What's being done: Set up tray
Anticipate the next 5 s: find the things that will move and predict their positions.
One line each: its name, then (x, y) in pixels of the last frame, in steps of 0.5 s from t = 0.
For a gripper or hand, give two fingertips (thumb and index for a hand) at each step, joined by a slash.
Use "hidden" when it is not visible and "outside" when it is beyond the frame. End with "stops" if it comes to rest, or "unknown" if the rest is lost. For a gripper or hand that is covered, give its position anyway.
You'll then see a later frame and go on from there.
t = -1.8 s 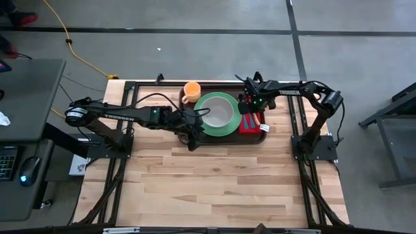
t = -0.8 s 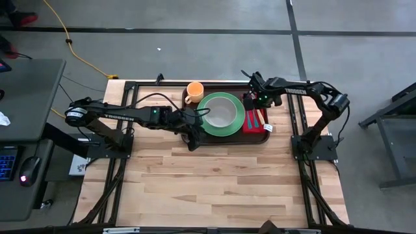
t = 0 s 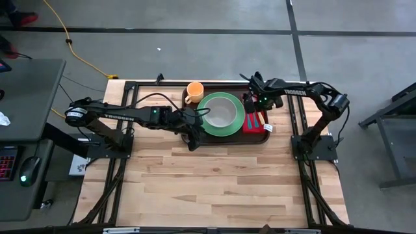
robot's left gripper: (204, 129)/(206, 135) (204, 130)/(206, 135) (204, 130)/(206, 135) (204, 130)/(206, 135) (204, 130)/(206, 135) (204, 130)/(206, 135) (204, 130)/(206, 135) (205, 131)/(207, 137) (205, 132)/(207, 137) (196, 127)/(197, 133) (185, 120)/(185, 125)
robot's right gripper: (257, 111)/(260, 111) (258, 112)/(260, 112) (257, 113)/(260, 113) (257, 117)/(260, 116) (256, 118)/(259, 118) (256, 119)/(258, 119) (258, 117)/(260, 117) (258, 114)/(261, 114) (256, 115)/(260, 115) (255, 115)/(259, 114) (261, 102)/(264, 101)

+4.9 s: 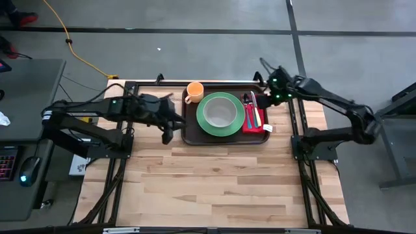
robot's left gripper: (186, 121)/(187, 127) (178, 117)/(179, 123) (173, 120)/(173, 125) (166, 118)/(165, 123) (161, 114)/(160, 119) (153, 114)/(151, 120) (152, 120)/(148, 125) (156, 127)/(151, 133) (157, 132)/(153, 137) stops
robot's right gripper: (259, 104)/(262, 104) (270, 96)/(273, 94) (277, 94)/(280, 93) (284, 95)/(286, 94) (297, 99)/(298, 98) (306, 103)/(307, 102) (311, 103)/(312, 101) (310, 104)/(311, 102) (307, 105)/(308, 103) stops

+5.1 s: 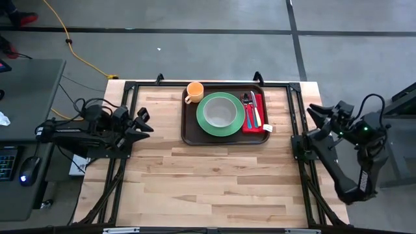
robot's left gripper: (154, 131)/(150, 137) (154, 129)/(149, 135) (154, 128)/(150, 134) (160, 129)/(156, 135) (165, 135)/(162, 141) (168, 138)/(165, 144) (169, 137)/(167, 142) (170, 136)/(168, 142) (170, 136)/(168, 141) (170, 138)/(169, 143) (170, 141)/(169, 146)
robot's right gripper: (306, 106)/(308, 103) (314, 106)/(316, 104) (288, 103)/(290, 100) (278, 105)/(279, 103) (276, 108)/(277, 106) (267, 113)/(268, 110) (268, 110)/(269, 107) stops

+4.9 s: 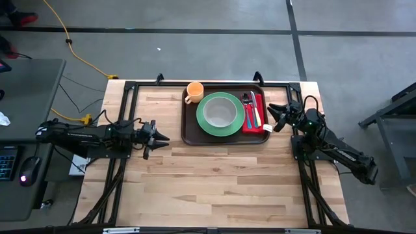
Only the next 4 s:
human hand: outside outside (1, 197)/(6, 192) (9, 186)/(16, 178) (17, 174)/(26, 163) stops

